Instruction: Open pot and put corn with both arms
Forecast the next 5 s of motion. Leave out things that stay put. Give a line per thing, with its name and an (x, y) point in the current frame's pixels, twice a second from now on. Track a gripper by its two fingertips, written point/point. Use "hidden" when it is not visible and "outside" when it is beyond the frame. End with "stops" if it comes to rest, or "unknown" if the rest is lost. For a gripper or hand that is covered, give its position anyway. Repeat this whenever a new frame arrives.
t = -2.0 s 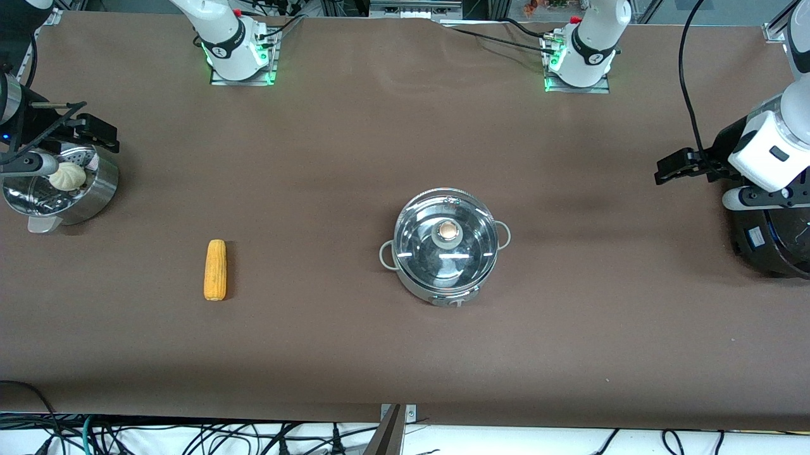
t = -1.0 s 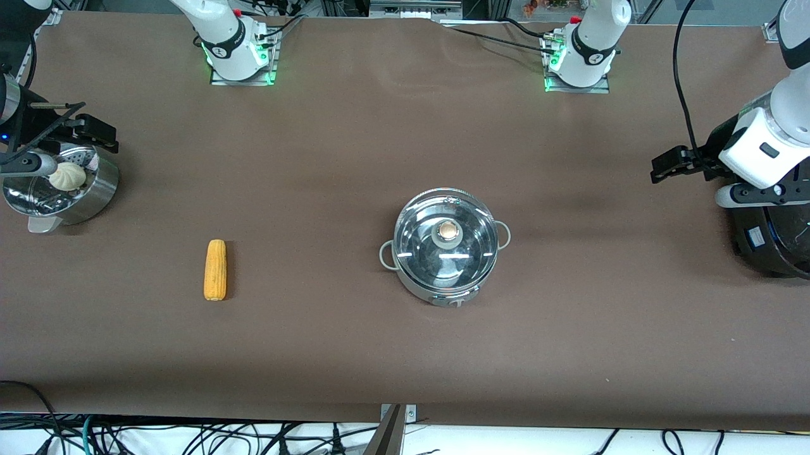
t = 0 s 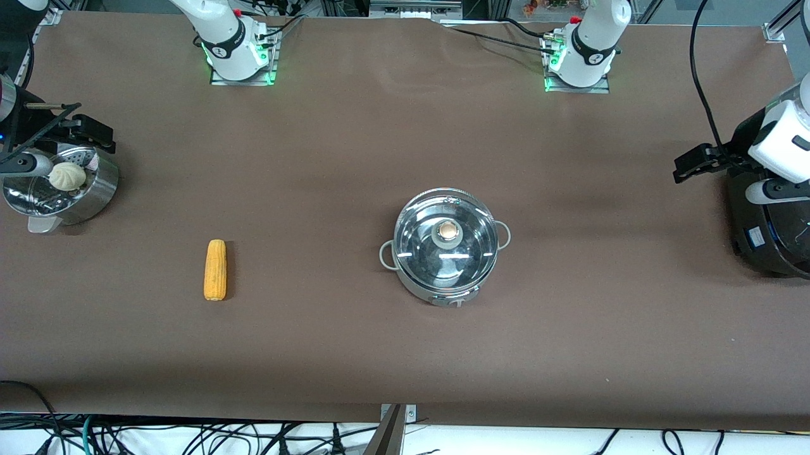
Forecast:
glass pot lid: (445, 238) (445, 238) (445, 238) (445, 238) (445, 238) (445, 238) (445, 238) (445, 238) (445, 238) (445, 238) (464, 239)
robot's left gripper: (677, 177)/(728, 173) (687, 178)/(737, 172) (685, 179)/(734, 173) (667, 191)/(713, 186) (627, 198)/(673, 194) (516, 180)/(559, 175) (450, 202)/(489, 195) (436, 226)/(474, 220) (429, 234)/(466, 227) (431, 238)/(463, 231) (437, 238)/(457, 234)
robot's right gripper: (58, 149)/(111, 149) (57, 150)/(111, 150) (57, 151)/(110, 150) (51, 162)/(105, 163) (66, 187)/(118, 186) (106, 230)/(150, 228) (140, 261)/(179, 259) (168, 273)/(205, 271) (190, 280)/(225, 277) (197, 273)/(231, 271) (200, 270)/(226, 269)

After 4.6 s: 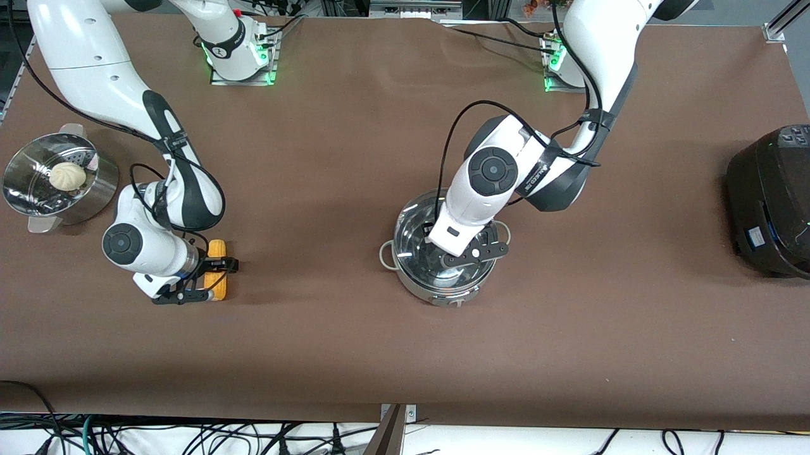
yellow corn cob: (215, 269) (202, 266) (188, 264) (183, 248) (284, 226) (377, 229) (422, 233) (436, 237) (444, 241) (449, 252) (449, 252)
glass pot lid: (445, 238) (471, 240) (496, 242) (569, 253) (599, 254) (607, 250) stops
robot's left gripper: (434, 238)/(461, 233) (439, 237)/(458, 233) (475, 234)/(496, 230) (567, 257)/(589, 257) (598, 252)/(619, 255) (609, 246)/(627, 249) (603, 246)/(627, 250) (614, 249)/(648, 254) (662, 221)/(705, 225) (708, 190)/(760, 192) (696, 184)/(749, 186)
robot's right gripper: (198, 271)/(231, 269) (204, 271)/(223, 270) (190, 267)/(203, 266) (174, 247)/(189, 246) (274, 227)/(289, 227) (376, 228)/(391, 229) (420, 233)/(434, 233) (436, 231)/(449, 230) (428, 237)/(454, 235) (395, 240)/(432, 236) (267, 225)/(314, 224)

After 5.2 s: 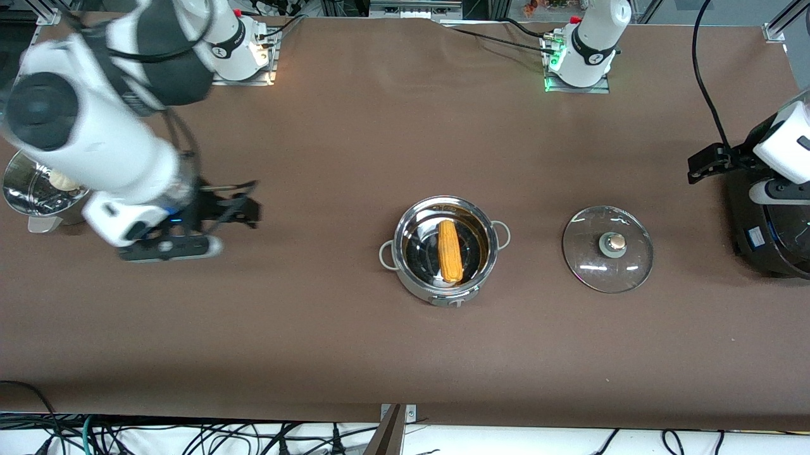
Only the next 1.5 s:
robot's left gripper: (692, 178)/(746, 179) (702, 160)/(756, 159) (713, 162)/(766, 157) (710, 162)/(763, 158)
robot's right gripper: (198, 227)/(247, 224) (67, 214)/(119, 220) (25, 165)/(77, 176) (42, 154)/(92, 160)

